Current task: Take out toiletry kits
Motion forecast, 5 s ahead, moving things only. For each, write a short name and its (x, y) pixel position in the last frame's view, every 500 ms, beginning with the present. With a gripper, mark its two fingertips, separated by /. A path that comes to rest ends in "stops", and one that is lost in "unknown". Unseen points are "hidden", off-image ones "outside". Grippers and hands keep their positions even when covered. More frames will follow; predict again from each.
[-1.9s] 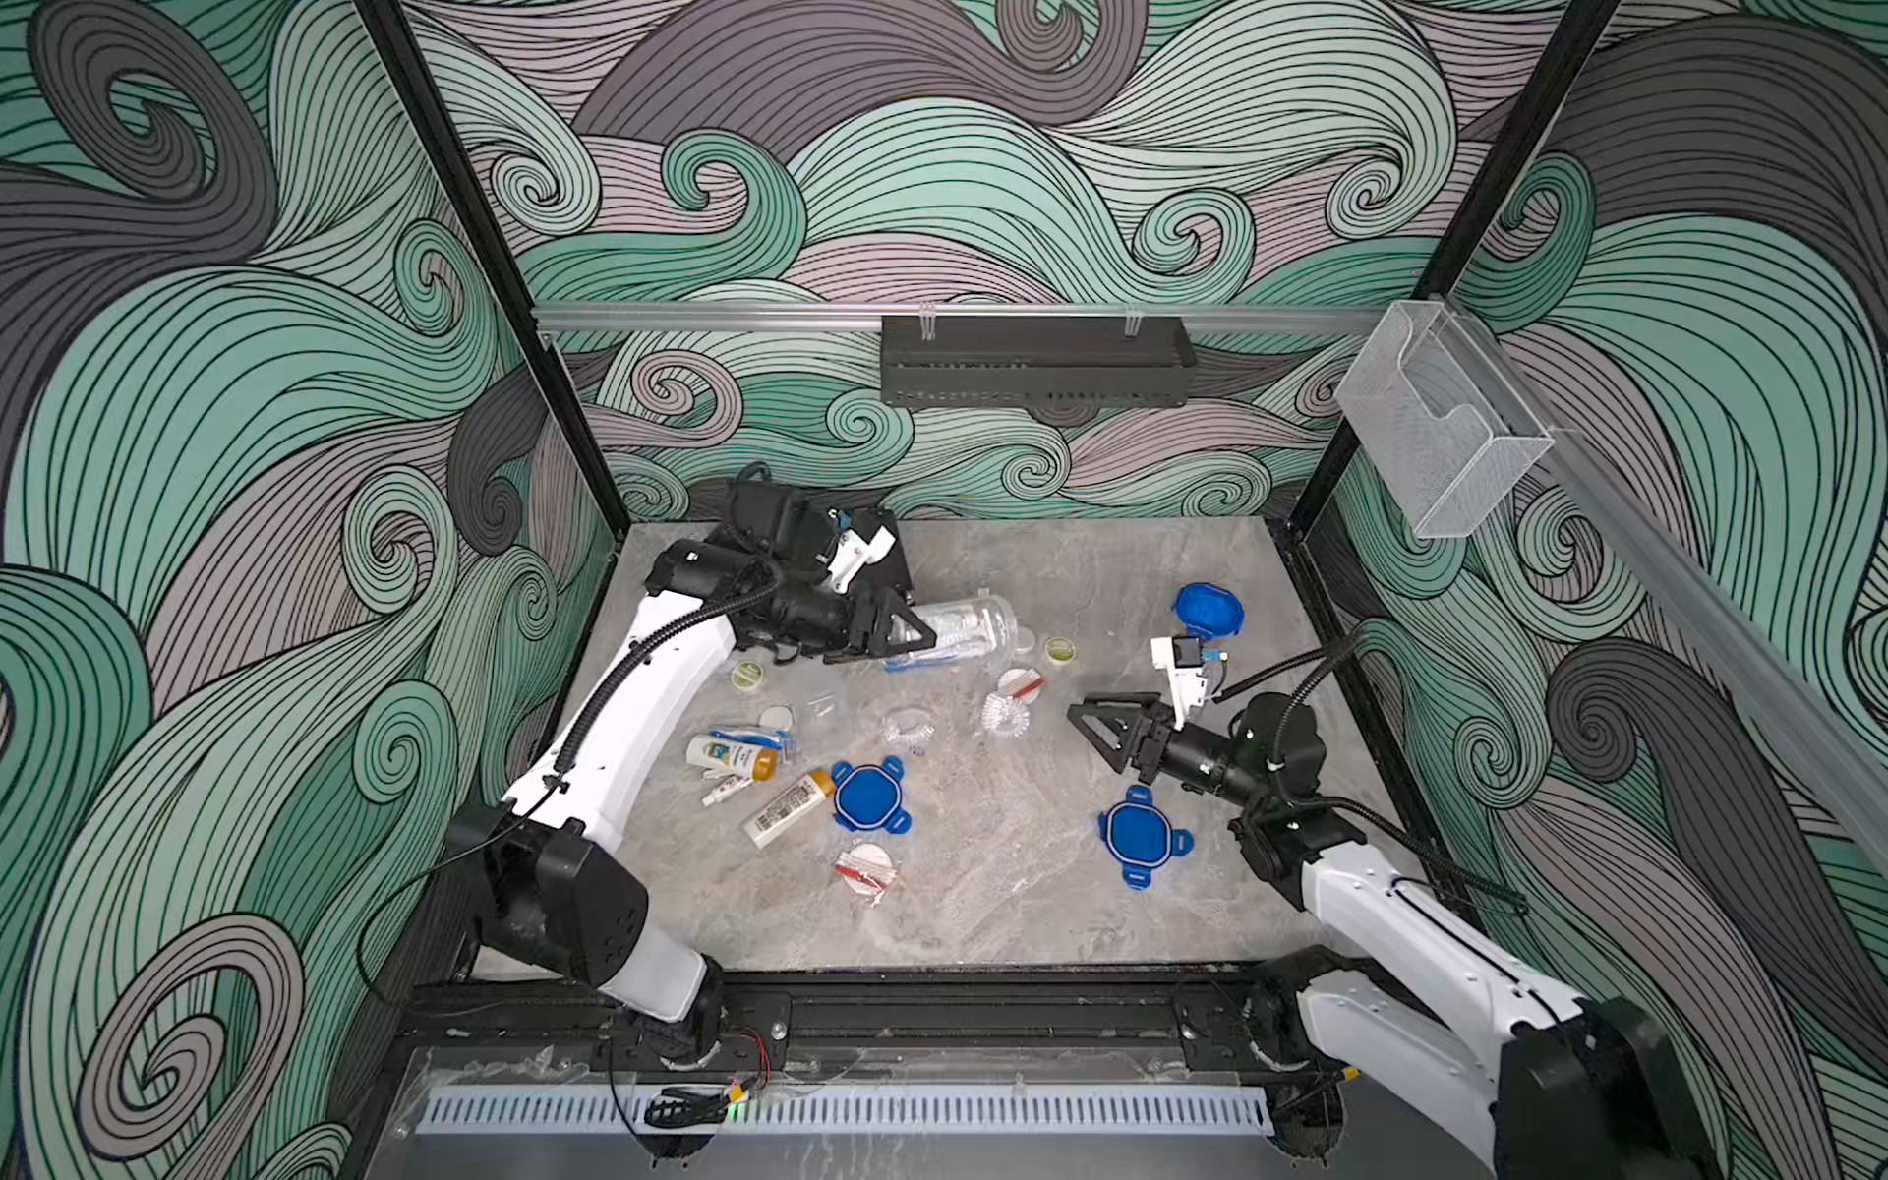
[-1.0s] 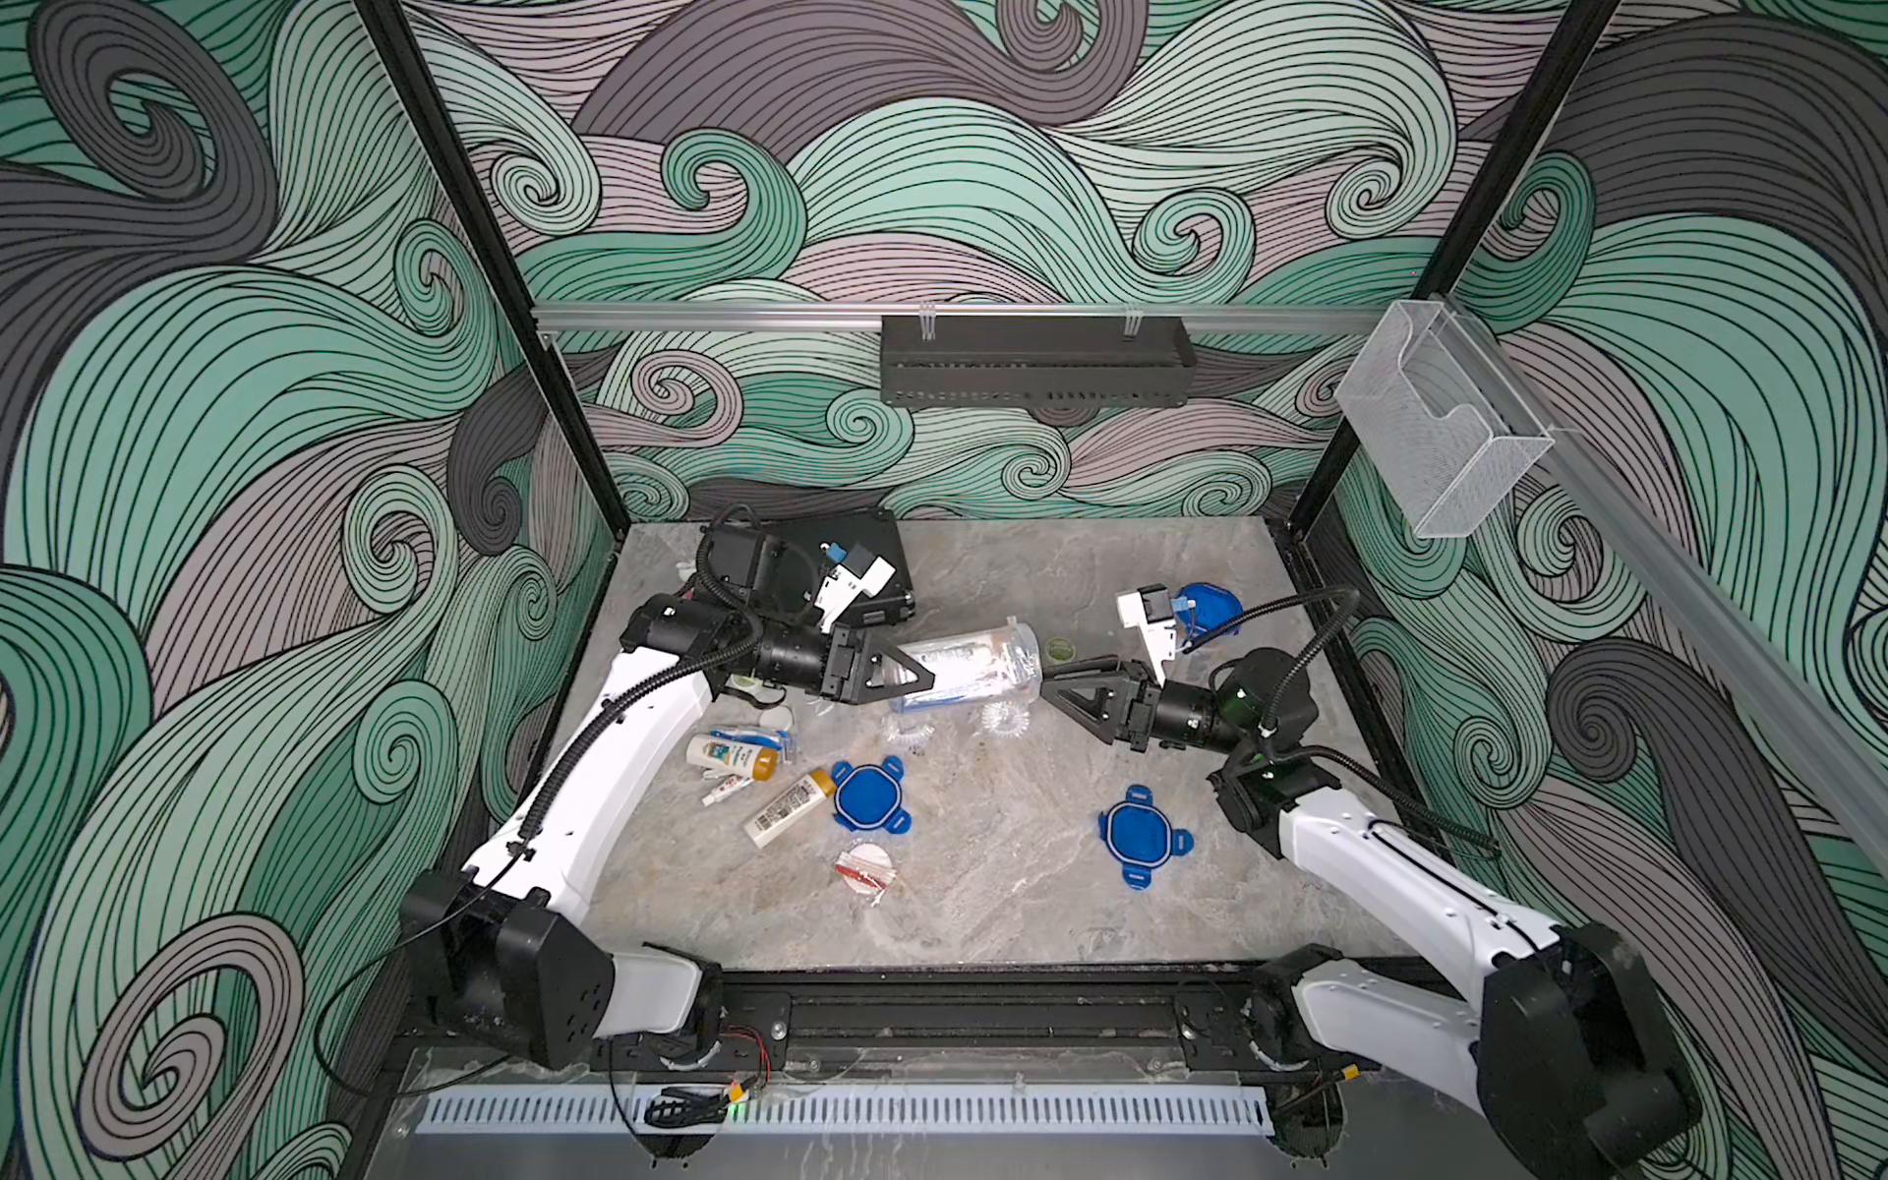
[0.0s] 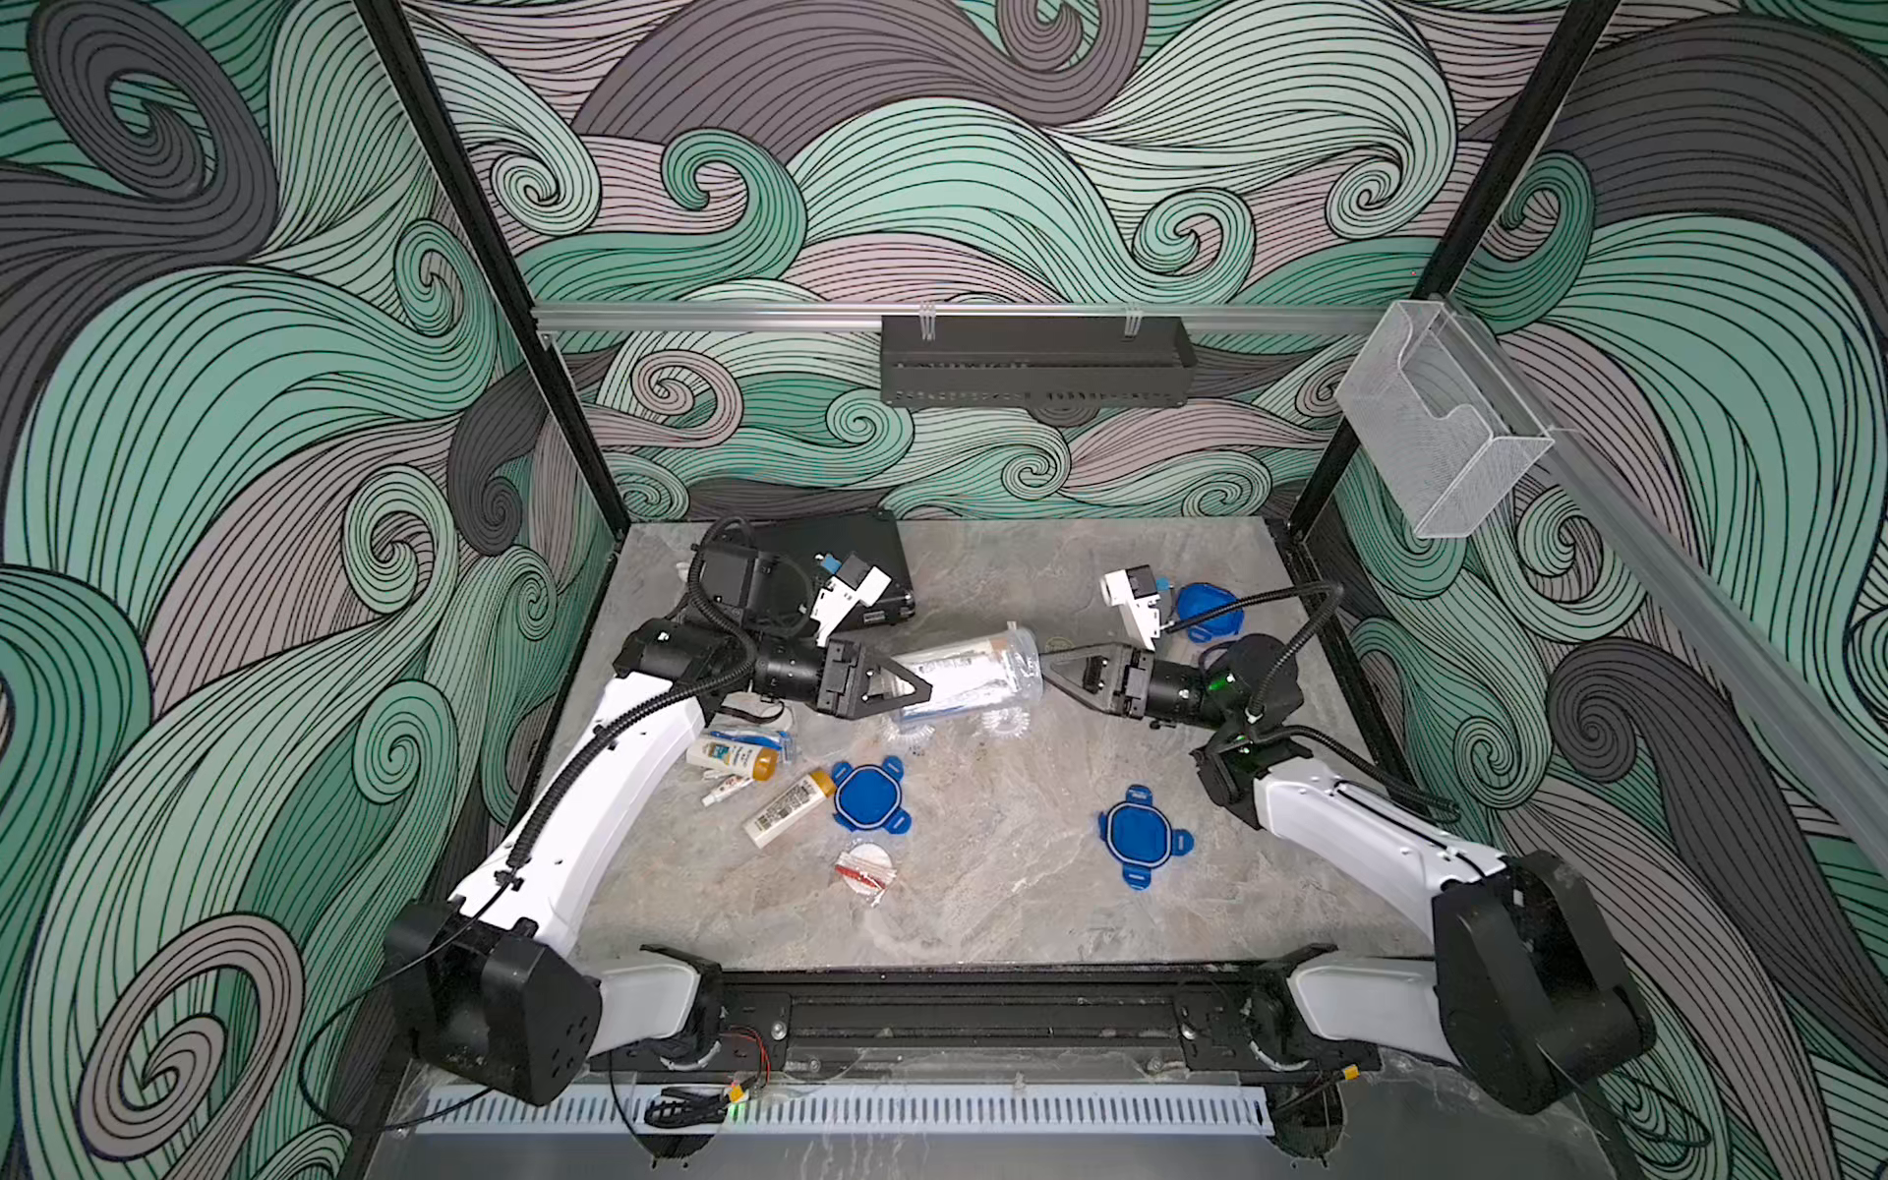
clear plastic container: (962, 676) (962, 676) (959, 676) (963, 681) (976, 711) (967, 706) (958, 692) (956, 665) stops
white tubes with orange caps: (953, 673) (953, 673) (953, 673) (957, 678) (971, 708) hidden hidden (949, 657) stops
robot's left gripper: (911, 689)/(927, 692) (915, 690)/(927, 693) (912, 695)/(927, 695) (915, 695)/(932, 697) (940, 717)/(983, 731) (948, 705)/(995, 734) (889, 677)/(930, 687) (912, 686)/(923, 680) stops
robot's right gripper: (1035, 662)/(1030, 662) (1013, 674)/(1007, 673) (1001, 671)/(999, 671) (1020, 674)/(1019, 674) (1078, 686)/(1082, 690) (1088, 710)/(1095, 715) (1070, 712)/(1078, 707) (1075, 706)/(1084, 677) (1054, 683)/(1057, 649) (1039, 684)/(1041, 639) (1022, 683)/(1023, 632)

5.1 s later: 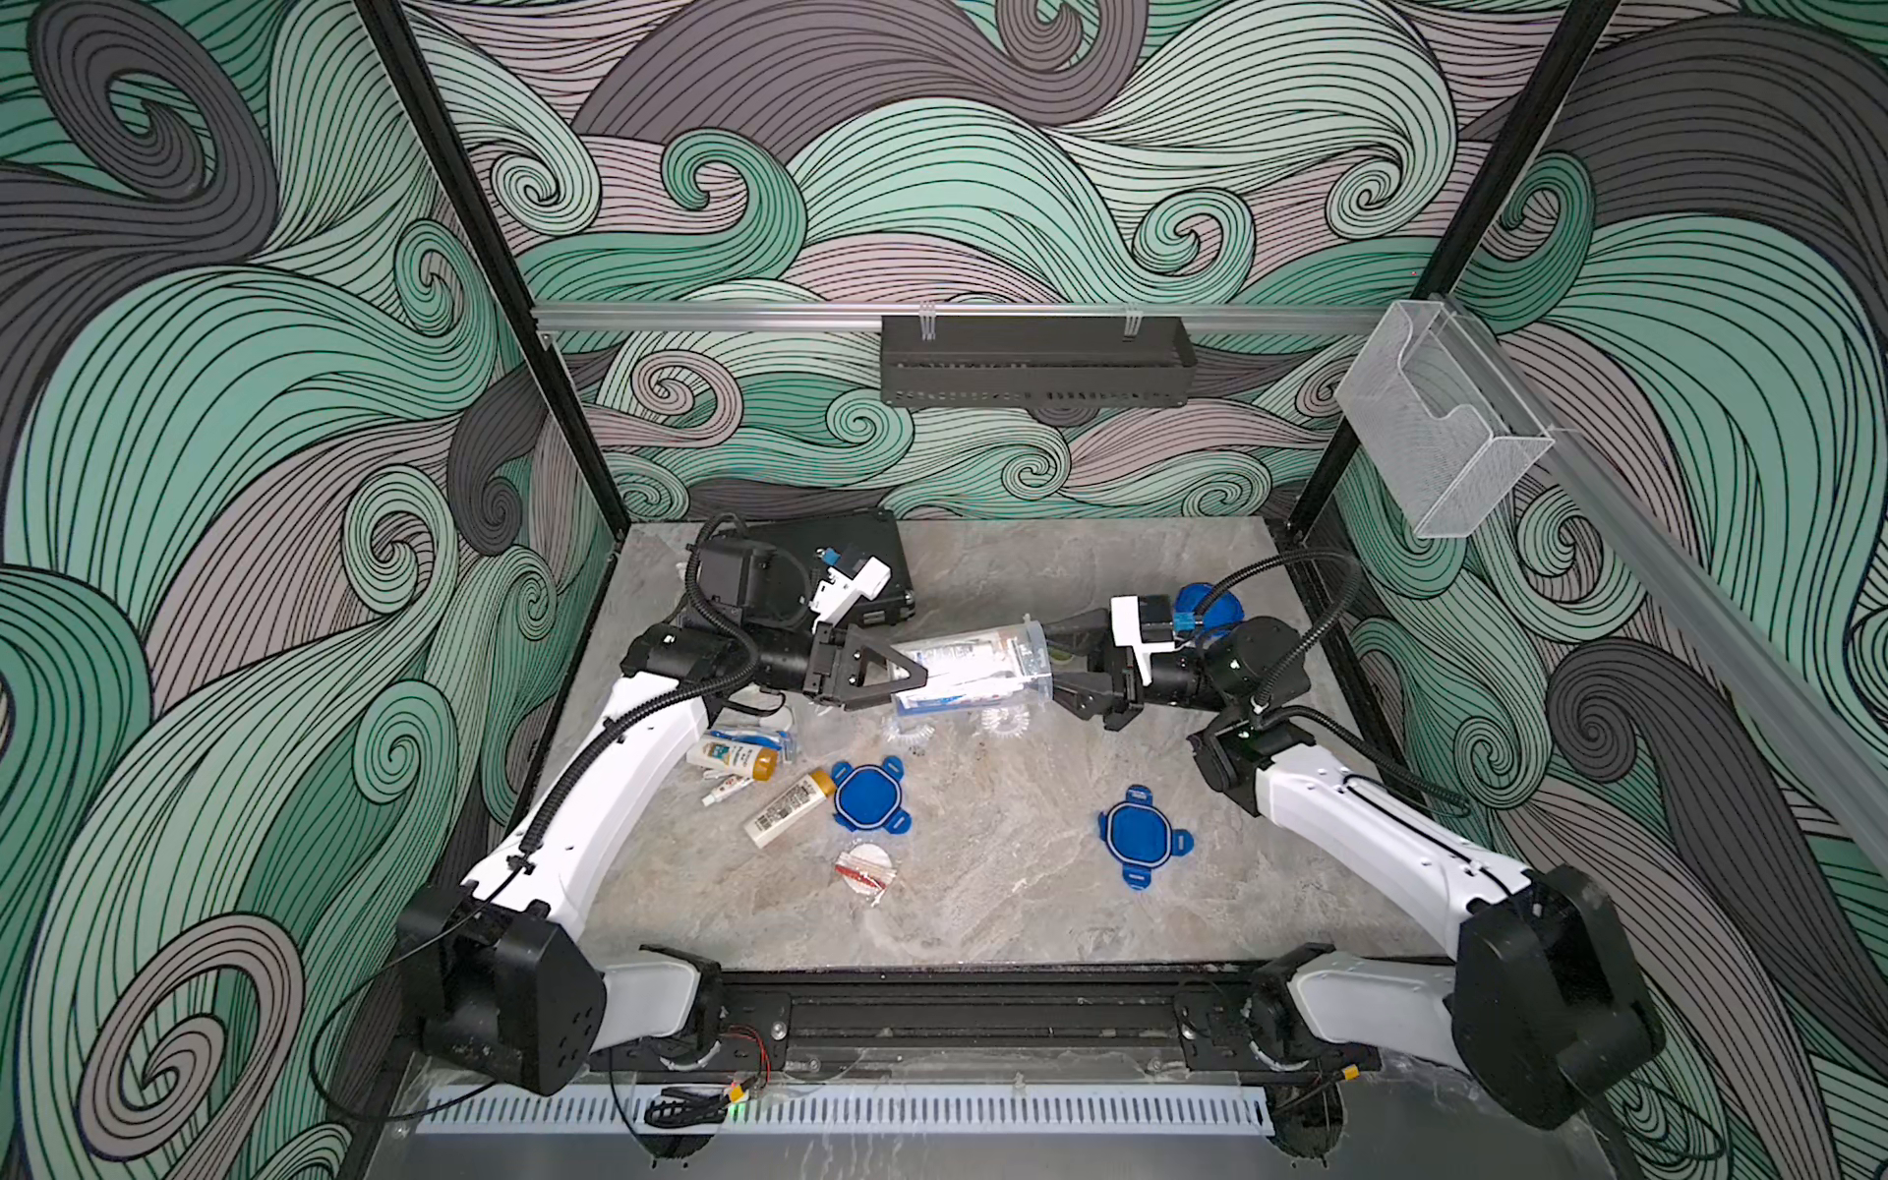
clear plastic container: (965, 667) (960, 667) (956, 677) (951, 688) (945, 702) (936, 726) (935, 727) (935, 726) (935, 723) stops
white tubes with orange caps: (956, 661) (952, 661) (948, 674) (944, 687) (939, 701) (933, 718) (932, 717) (932, 714) stops
toothbrush and toothpaste packet: (947, 693) (947, 693) (946, 702) (945, 710) (942, 723) (933, 746) (932, 748) (932, 746) (932, 744) stops
robot's left gripper: (924, 688)/(925, 680) (922, 687)/(927, 681) (918, 684)/(925, 681) (904, 674)/(916, 697) (903, 694)/(906, 742) (895, 706)/(898, 772) (894, 703)/(897, 769) (894, 700)/(897, 765) (894, 698)/(898, 762) (893, 700)/(900, 760) (889, 691)/(902, 746)
robot's right gripper: (1020, 676)/(1021, 634) (1019, 651)/(1019, 647) (1025, 641)/(1026, 638) (1046, 681)/(1050, 642) (1055, 696)/(1050, 670) (1040, 744)/(1033, 713) (1019, 764)/(1012, 738) (1004, 773)/(998, 752) (1007, 767)/(1002, 753) (1013, 753)/(1010, 743) (1015, 728)/(1014, 721)

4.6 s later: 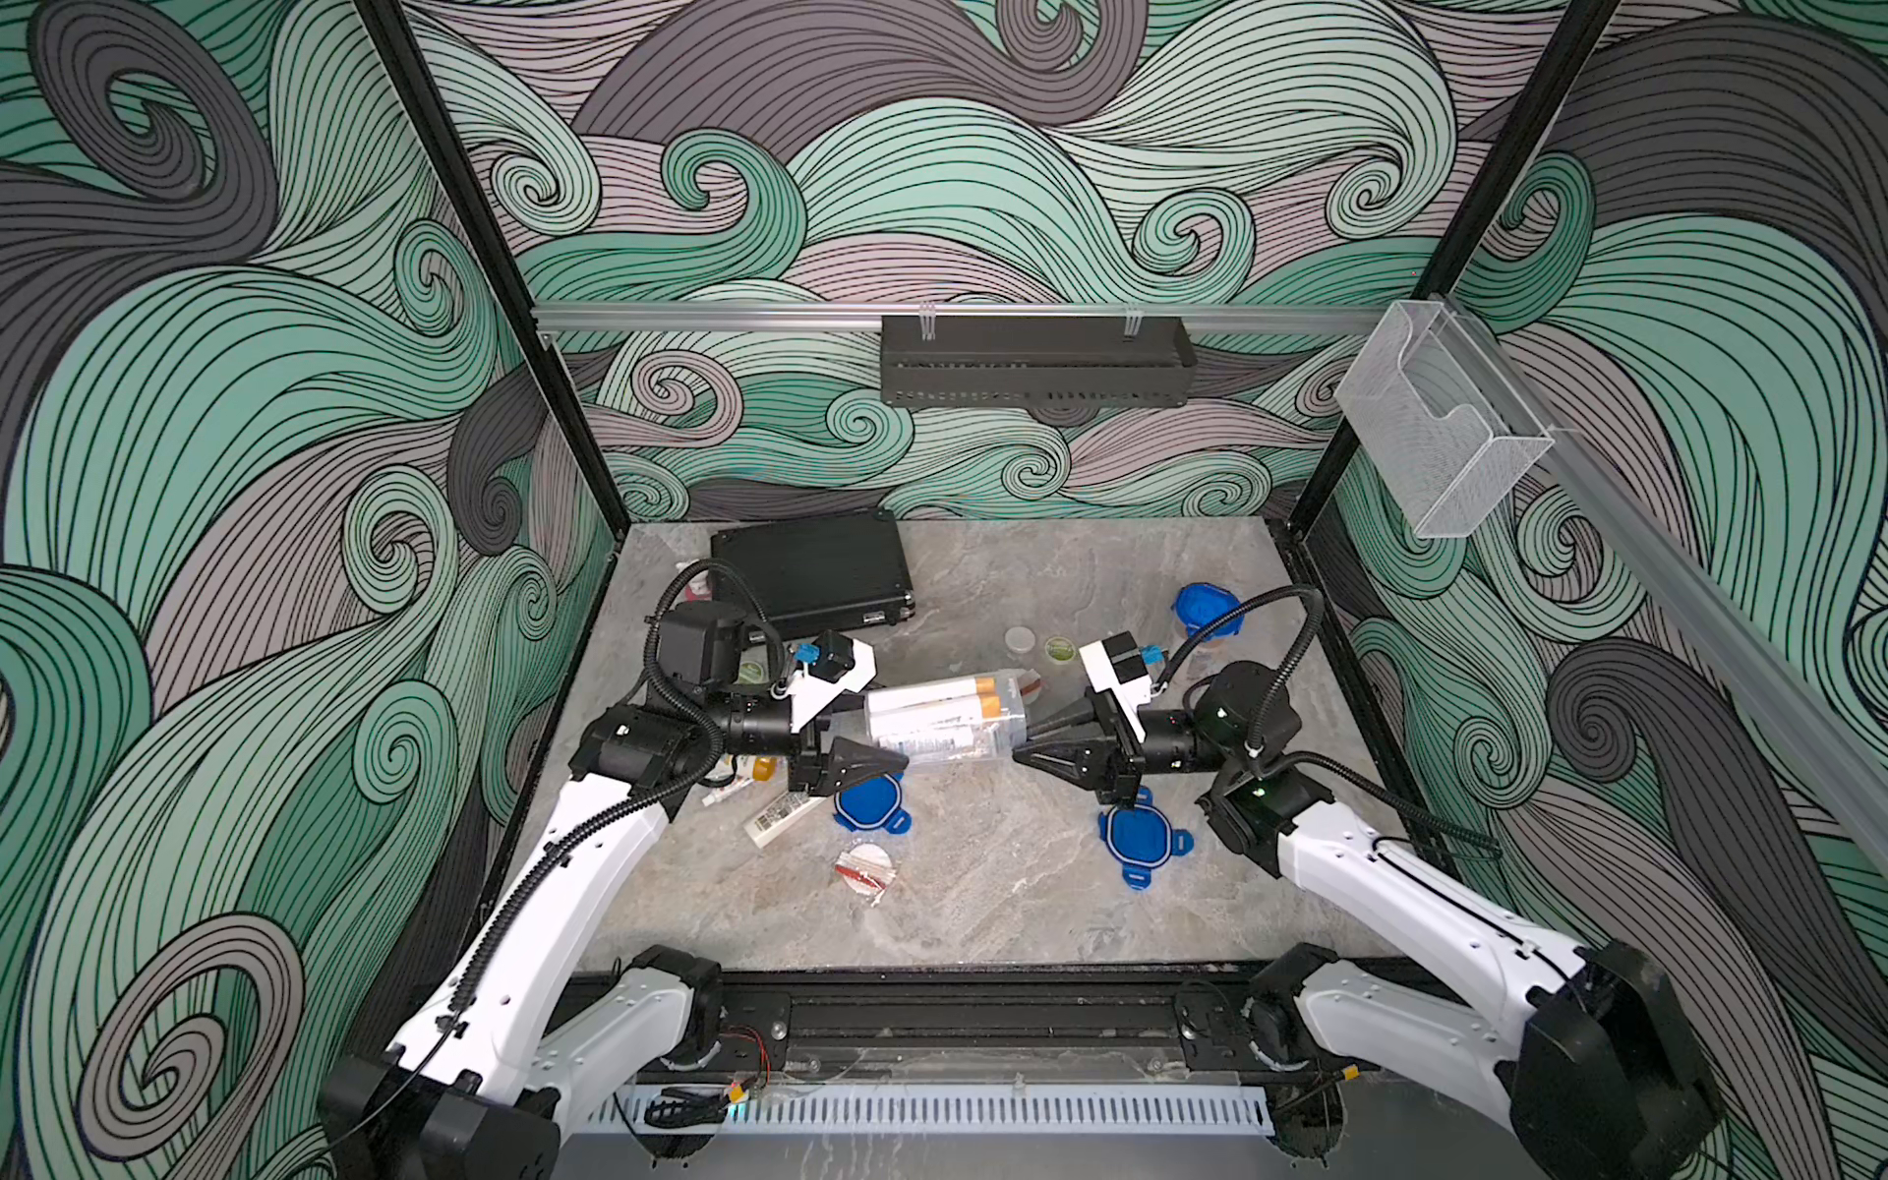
clear plastic container: (941, 717) (934, 709) (927, 701) (930, 704) (942, 717) (939, 714) (937, 712) (932, 710) (914, 703) (866, 693) (817, 693)
toothbrush and toothpaste packet: (938, 737) (935, 728) (931, 719) (933, 721) (940, 732) (940, 733) (944, 733) (947, 732) (984, 763) (1058, 821) (1089, 832)
robot's left gripper: (893, 698)/(901, 757) (889, 691)/(903, 747) (879, 684)/(895, 740) (876, 661)/(911, 689) (914, 700)/(960, 720) (920, 706)/(966, 724) (929, 714)/(975, 730) (924, 712)/(971, 727) (919, 700)/(967, 713) (864, 663)/(912, 674) (829, 691)/(877, 701)
robot's right gripper: (1016, 747)/(1014, 738) (1016, 729)/(1015, 722) (1033, 724)/(1033, 694) (1052, 692)/(1070, 675) (1060, 717)/(1090, 699) (971, 773)/(1002, 705) (932, 751)/(958, 687) (928, 742)/(949, 691) (929, 735)/(953, 683) (940, 732)/(965, 685) (964, 725)/(994, 688)

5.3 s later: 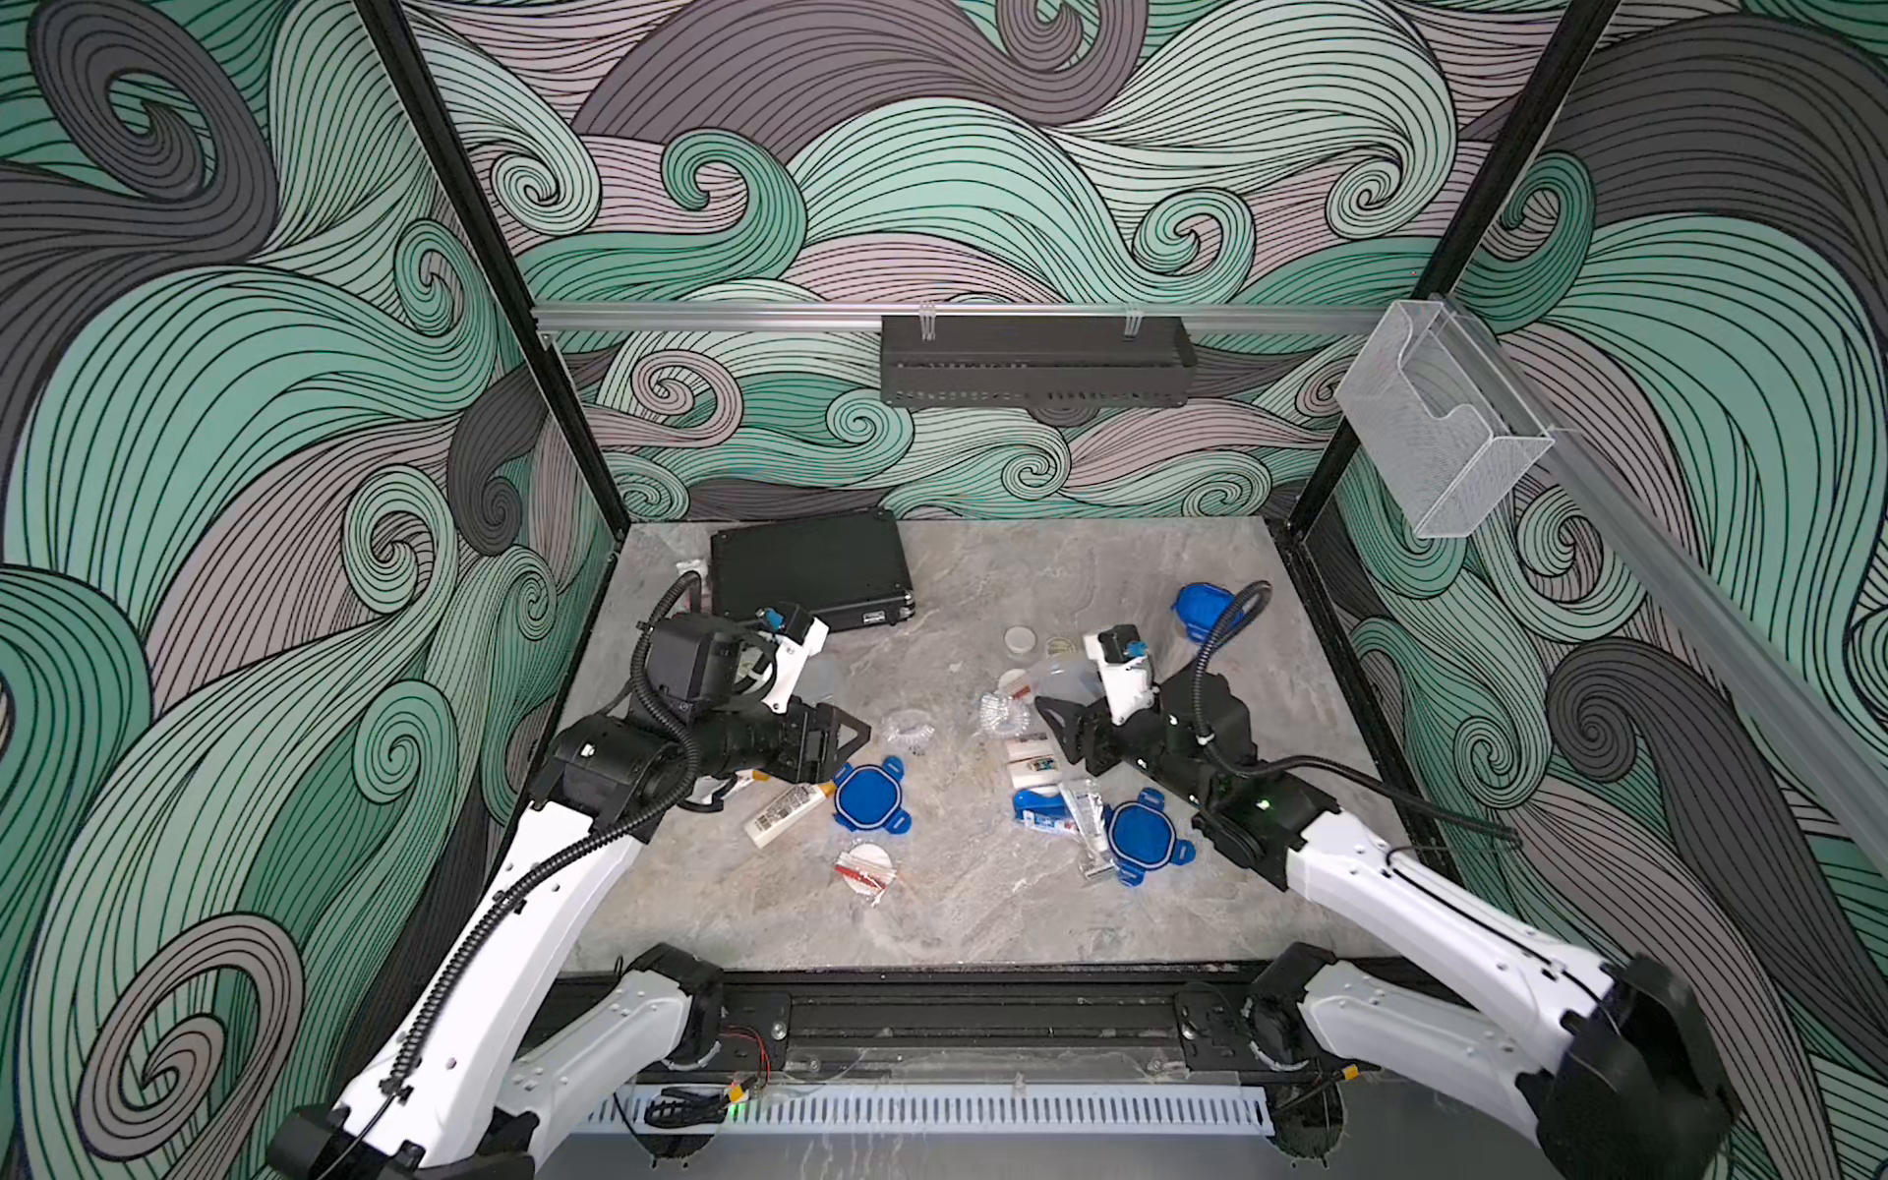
toothbrush and toothpaste packet: (1089, 829) (1041, 834) (1007, 840) stops
robot's left gripper: (821, 718)/(868, 732) (827, 753)/(871, 764) stops
robot's right gripper: (1038, 702)/(1080, 679) (1099, 774)/(1146, 770) (993, 734)/(1034, 719) (1065, 666)/(1110, 654) (1035, 671)/(1080, 656) (1061, 597)/(1130, 581) (1172, 602)/(1246, 605) (1167, 606)/(1238, 603) (1156, 610)/(1224, 602) (1160, 620)/(1220, 606) (1163, 626)/(1223, 614)

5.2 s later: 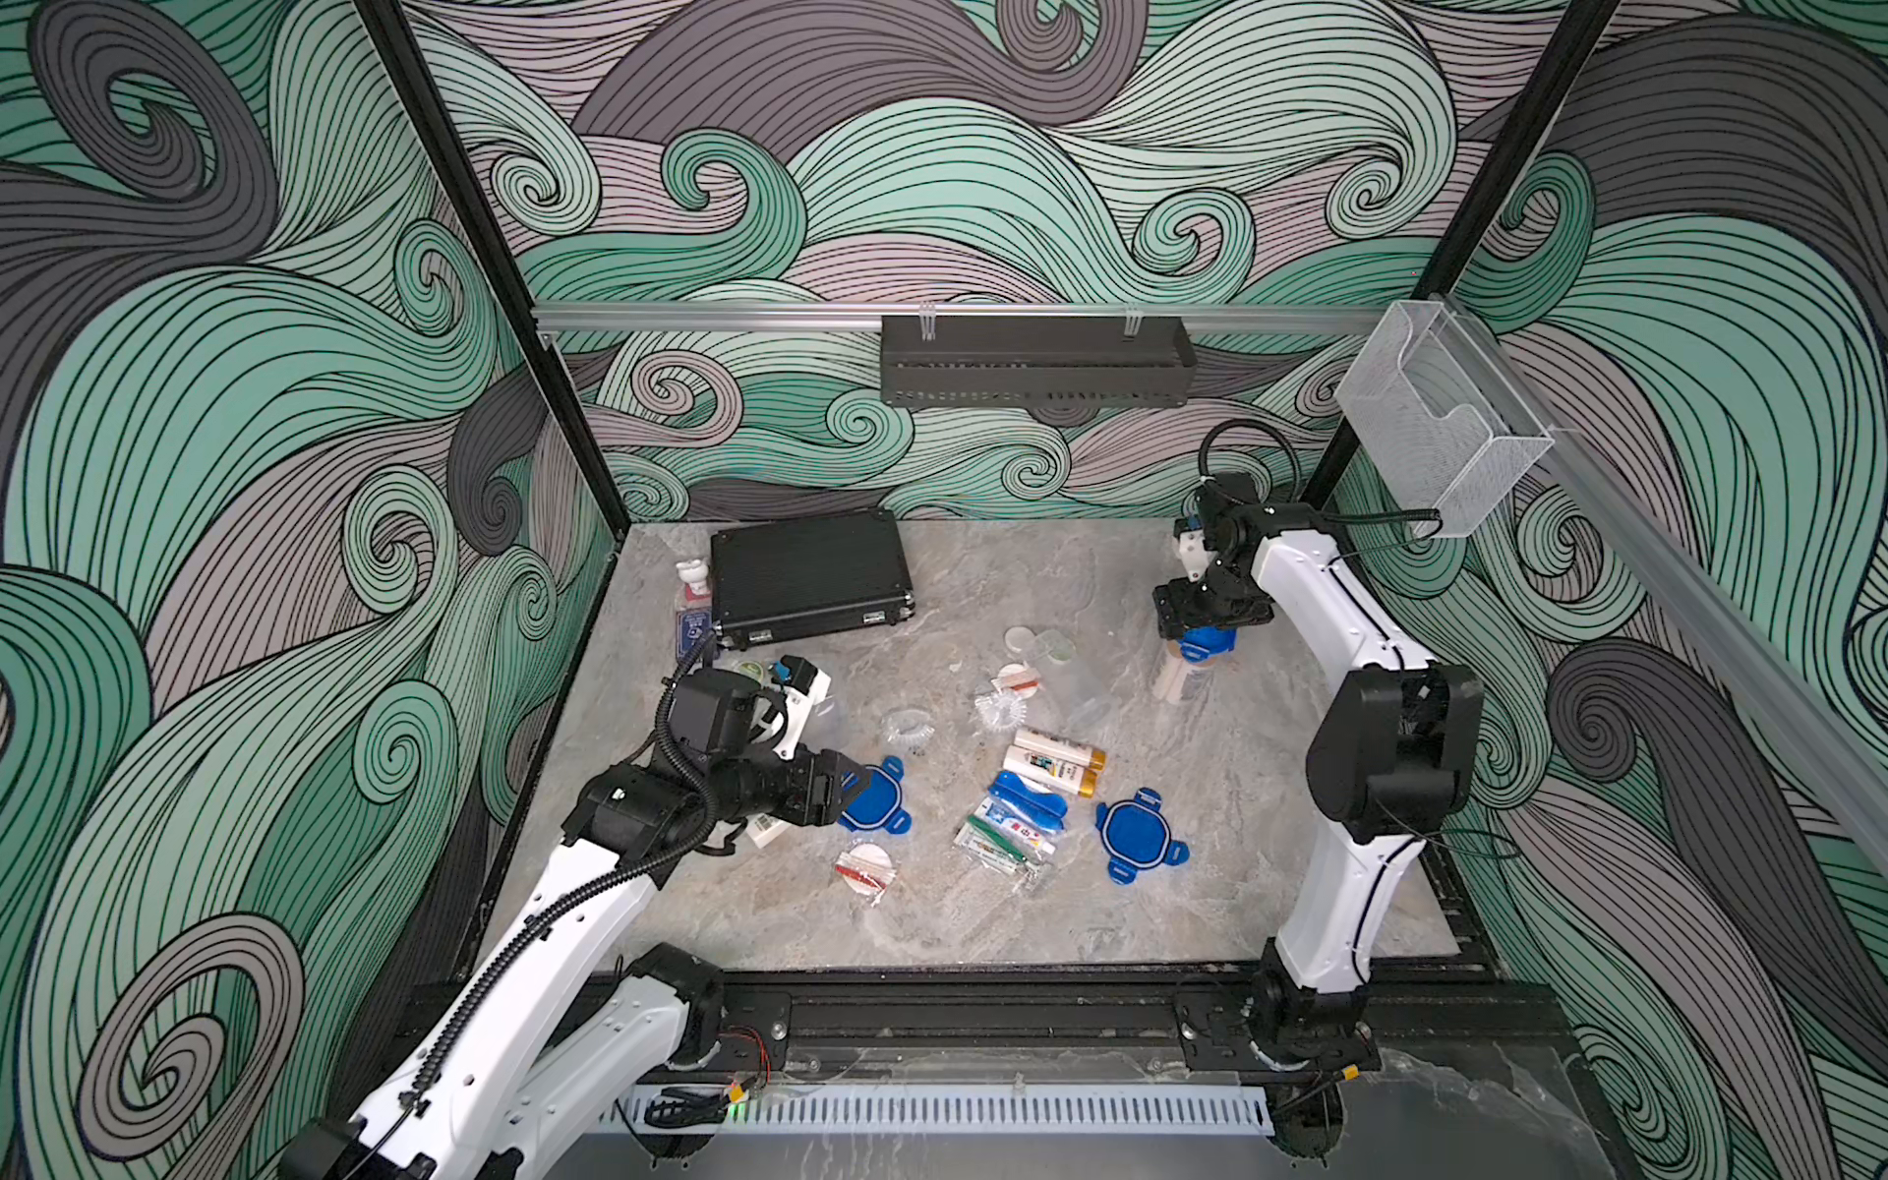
toothbrush and toothpaste packet: (1006, 841) (1006, 841) (1006, 841) (1006, 841) (988, 826) (969, 808) stops
clear container with blue lid: (1195, 649) (1178, 697) (1130, 773) (1103, 826) (1074, 821) (1054, 820) stops
robot's left gripper: (823, 765)/(868, 777) (823, 765)/(868, 777) (826, 765)/(871, 775) (847, 756)/(890, 758) (851, 755)/(893, 756) (851, 753)/(894, 755) (851, 753)/(893, 755) (857, 757)/(899, 761) (939, 783)/(980, 798) (992, 810)/(1037, 823) (1013, 803)/(1057, 813)
robot's right gripper: (1166, 632)/(1228, 621) (1154, 678)/(1219, 664) (1103, 769)/(1165, 737) (1066, 838)/(1124, 796) (1045, 826)/(1103, 785) (1018, 823)/(1074, 779) (1030, 845)/(1085, 796) (1020, 845)/(1082, 791) (1067, 777)/(1134, 749) (1092, 790)/(1122, 801) (1095, 786)/(1121, 797)

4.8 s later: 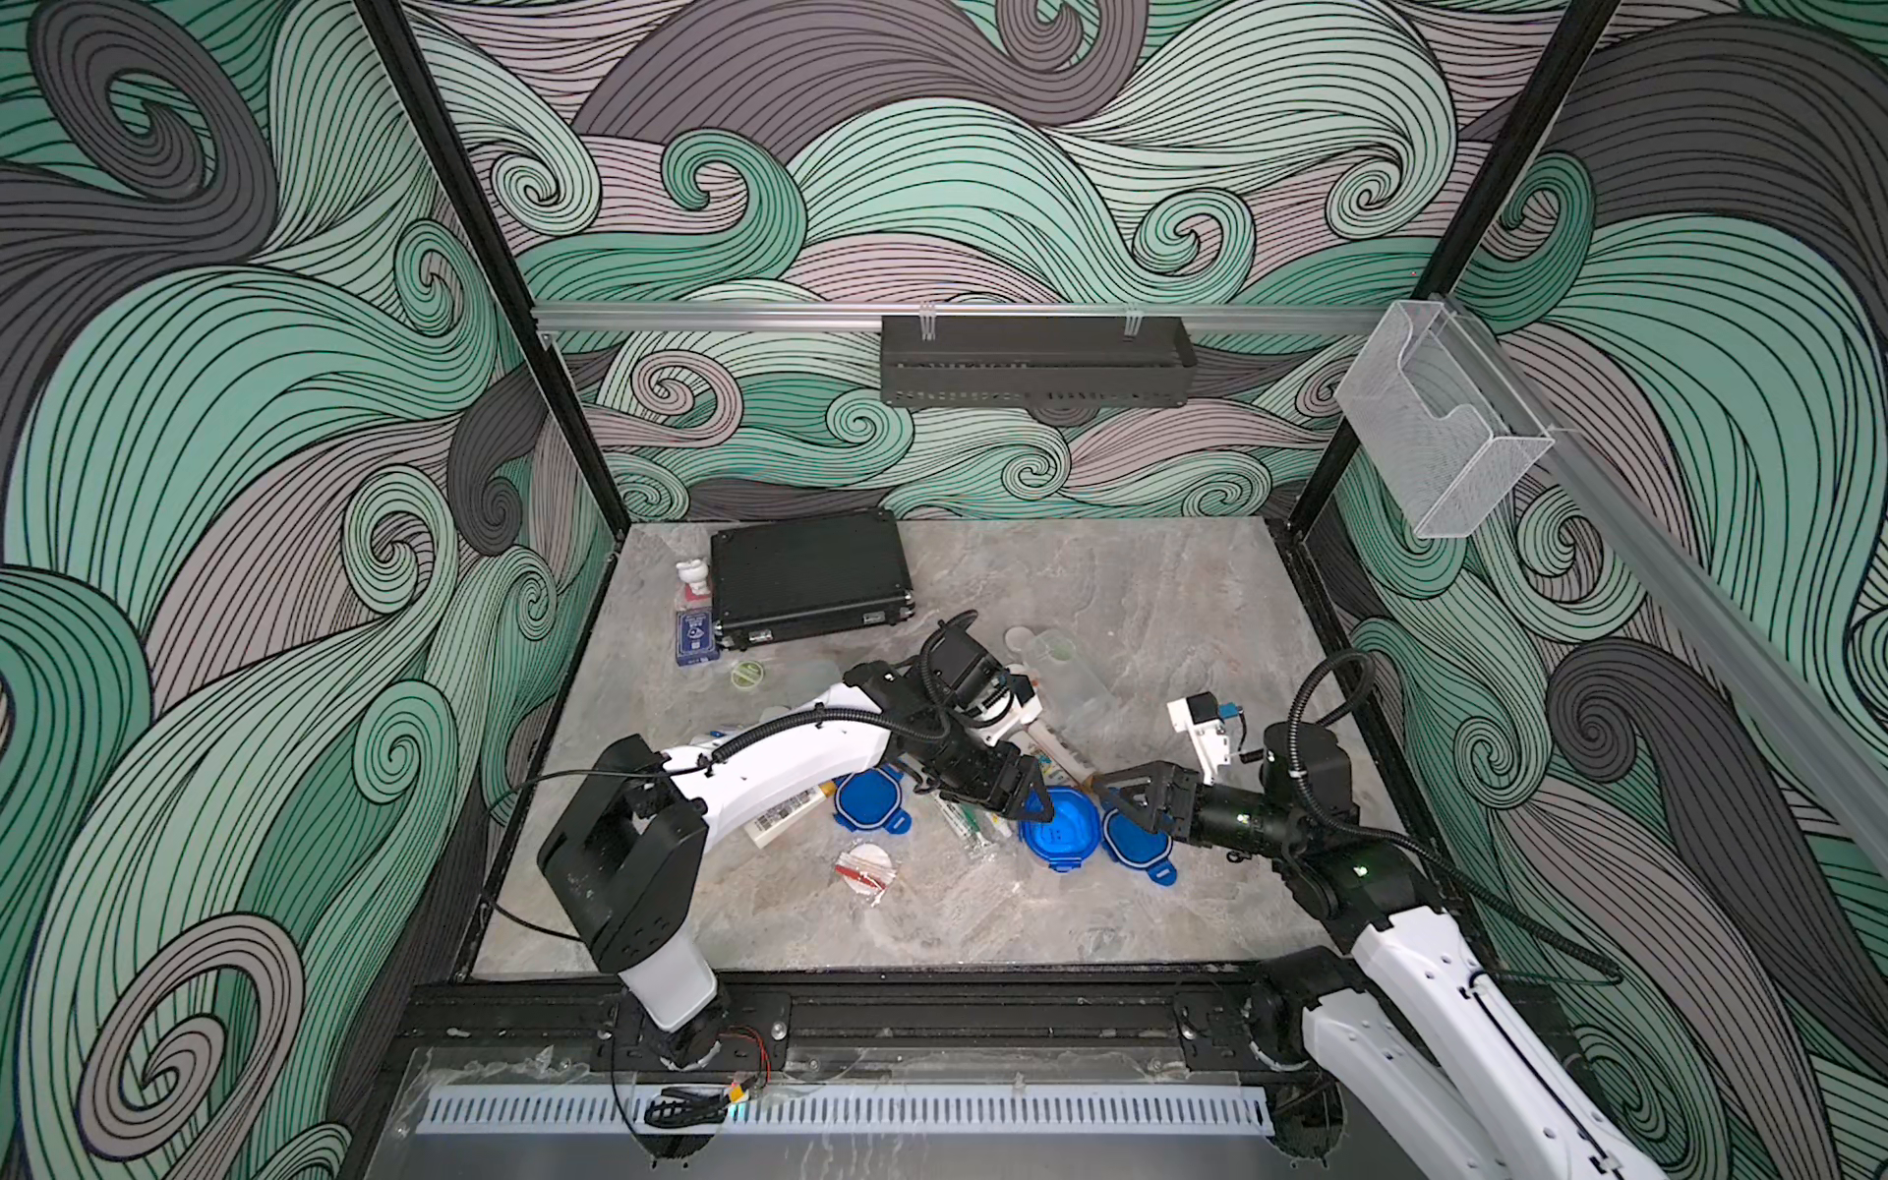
robot's left gripper: (1004, 804)/(1050, 816) (1009, 800)/(1053, 810) (1001, 742)/(1057, 729) (1063, 800)/(1117, 766) (1083, 814)/(1129, 780) (1086, 816)/(1127, 782) (1087, 814)/(1127, 778) (1086, 811)/(1126, 774) (1090, 817)/(1129, 781) (1101, 827)/(1140, 793) (1102, 825)/(1146, 793)
robot's right gripper: (1093, 783)/(1119, 794) (1096, 791)/(1123, 802) (1102, 791)/(1136, 802) (1122, 781)/(1158, 790) (1129, 778)/(1166, 783) (1130, 813)/(1149, 792) (1092, 889)/(1098, 864) (1072, 895)/(1079, 861) (1066, 891)/(1076, 862) (1070, 889)/(1078, 857) (1087, 880)/(1117, 877)

